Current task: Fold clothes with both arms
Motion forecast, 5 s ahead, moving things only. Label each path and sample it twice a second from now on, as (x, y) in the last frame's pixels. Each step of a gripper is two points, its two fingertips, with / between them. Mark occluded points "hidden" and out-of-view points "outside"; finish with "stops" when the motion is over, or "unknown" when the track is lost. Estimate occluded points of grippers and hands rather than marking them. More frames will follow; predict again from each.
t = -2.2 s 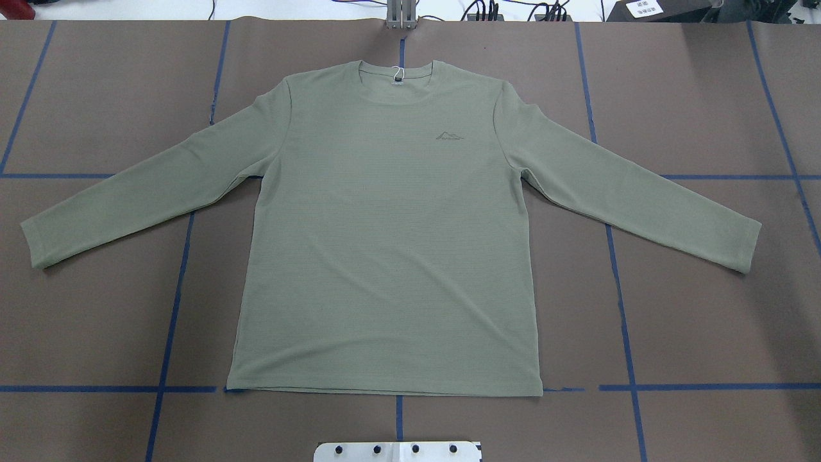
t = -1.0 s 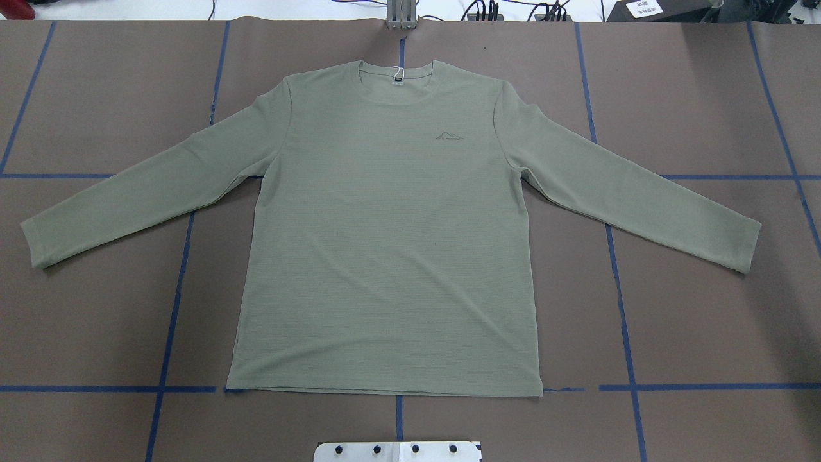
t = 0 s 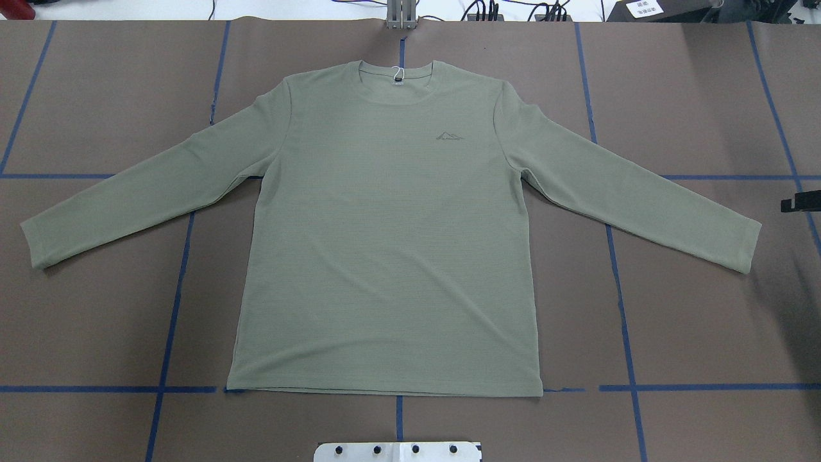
green long-sleeve shirt: (391, 222) (391, 222) (391, 222) (391, 222) (391, 222) (391, 222) (391, 221) (383, 221) (371, 223) (362, 226) (361, 226)
robot's right gripper: (783, 206)/outside (744, 216)/(776, 217) (737, 216)/(765, 218) (735, 219)/(761, 221) (736, 220)/(757, 221) (740, 217)/(741, 217) (724, 195)/(725, 195) (636, 134)/(638, 134) (476, 74)/(477, 74) (342, 72)/(343, 73) (291, 102)/(293, 103)

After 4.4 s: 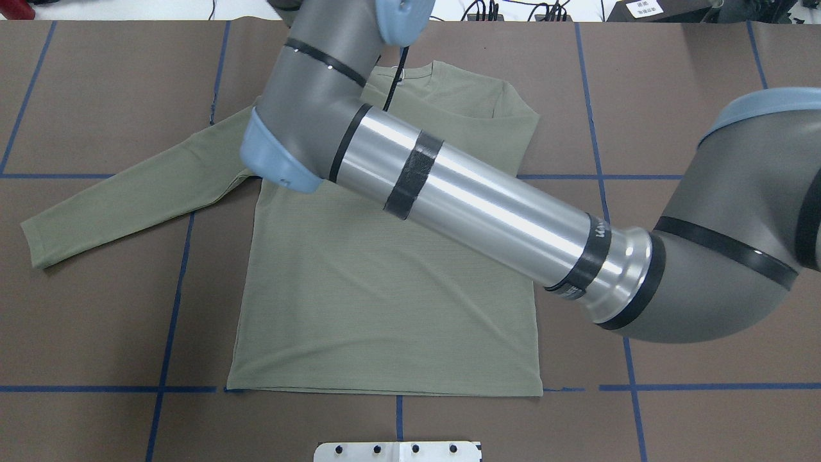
robot's left gripper: outside outside outside outside outside outside outside outside/(34, 167) outside/(16, 216) outside/(22, 261) (15, 249)/(42, 286)
robot's right gripper: (354, 68)/(355, 69) (293, 100)/(295, 101) (286, 98)/(292, 103) (273, 86)/(296, 105) (286, 49)/(331, 78) (369, 8)/(421, 28) (469, 12)/(526, 22) (610, 22)/(668, 21) (786, 64)/outside outside outside

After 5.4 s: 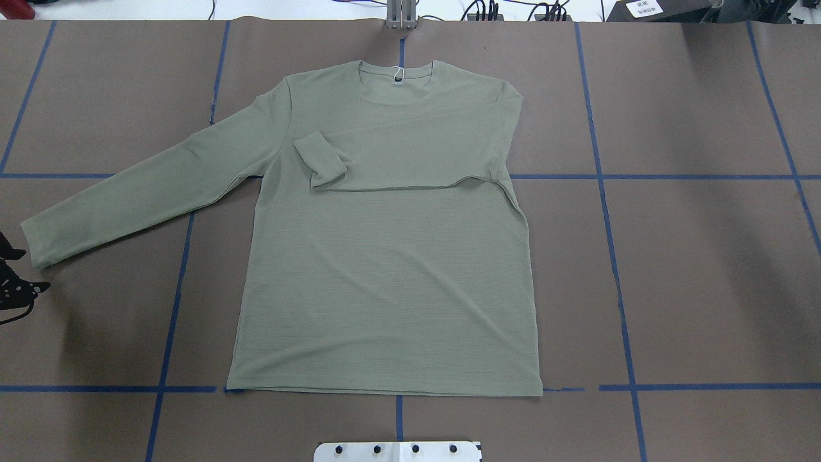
green long-sleeve shirt: (361, 227) (361, 227) (363, 227) (365, 226) (374, 227) (383, 229) (388, 231) stops
robot's left gripper: (23, 256)/(46, 287) (29, 254)/(50, 281) (43, 263)/(46, 267) (60, 232)/(61, 233) (136, 138)/(137, 139) (289, 86)/(291, 86) (446, 112)/(447, 112) (487, 160)/(488, 160) (493, 169)/(503, 173) (438, 139)/(482, 158) (329, 66)/(370, 96)
robot's right gripper: outside outside outside outside outside outside outside outside outside outside (715, 116)/(766, 107)

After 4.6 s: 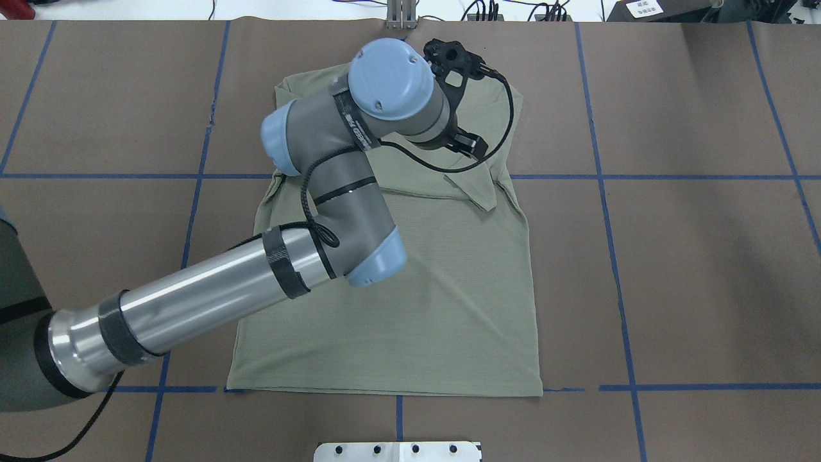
robot's left gripper: (426, 130)/(471, 151) (309, 57)/(350, 89) (175, 49)/(217, 85) (128, 54)/(171, 88) (118, 63)/(161, 98) (118, 67)/(161, 102) (116, 69)/(159, 104) (115, 70)/(158, 105) stops
robot's right gripper: outside (690, 118)/(741, 110) (565, 146)/(616, 143) (470, 146)/(516, 147) (443, 155)/(476, 155) (442, 170)/(466, 170) (438, 172)/(456, 171) (440, 172)/(458, 171) (449, 173)/(452, 173) (457, 167)/(457, 167) (495, 163)/(495, 163)

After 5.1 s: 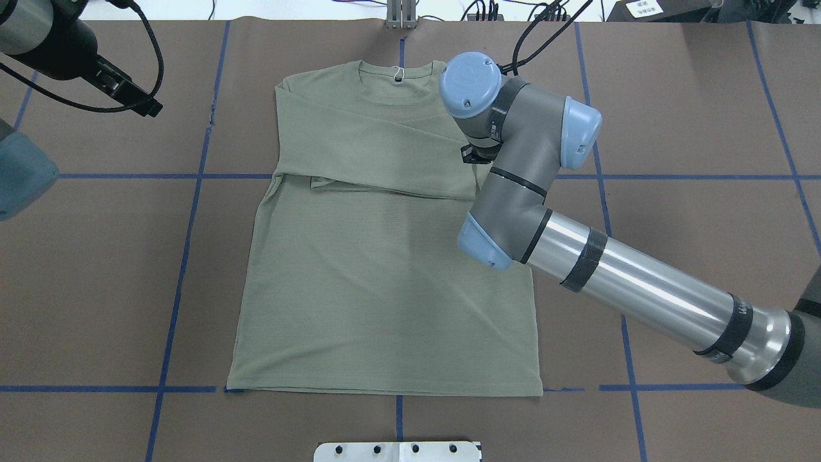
robot's left gripper: (114, 76)/(157, 110) (113, 78)/(156, 112) (111, 82)/(153, 115) (115, 89)/(156, 121) (116, 88)/(158, 120) (118, 90)/(159, 125) (127, 92)/(170, 125) (133, 177)/(176, 193) (208, 284)/(238, 282) (234, 340)/(263, 337) (228, 364)/(258, 361)
robot's right gripper: (504, 161)/(504, 161) (521, 148)/(521, 148) (512, 144)/(523, 141) (490, 141)/(535, 138) (522, 175)/(572, 178) (545, 216)/(596, 227) (564, 268)/(613, 285) (558, 295)/(604, 316) (556, 304)/(602, 327) stops

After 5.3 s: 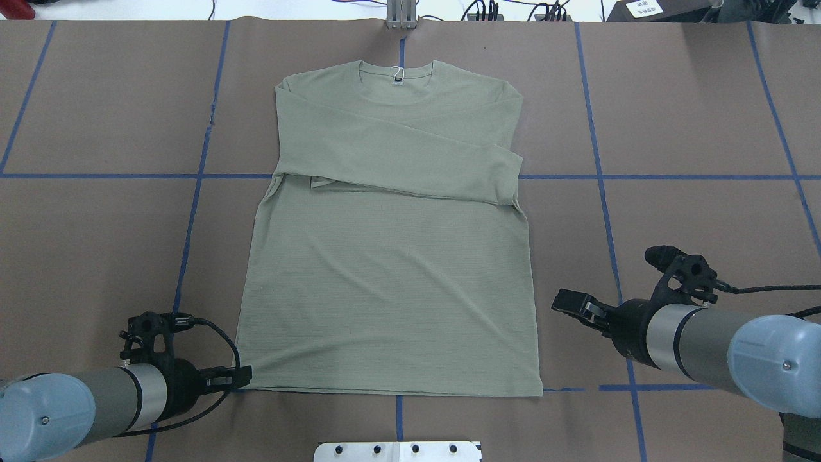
robot's left gripper: (221, 373)/(252, 371) (219, 380)/(249, 378) (222, 386)/(252, 385) (228, 388)/(254, 387) (231, 389)/(253, 388) (235, 389)/(248, 389) (243, 386)/(244, 386) (250, 379)/(251, 379) (253, 368)/(254, 368) stops
robot's right gripper: (555, 303)/(601, 328) (555, 304)/(601, 328) (555, 303)/(601, 328) (554, 303)/(600, 328) (554, 302)/(600, 326) (554, 302)/(600, 326) (556, 304)/(601, 329) (548, 321)/(589, 348) (531, 352)/(567, 374) (526, 368)/(554, 384) (526, 380)/(553, 394)

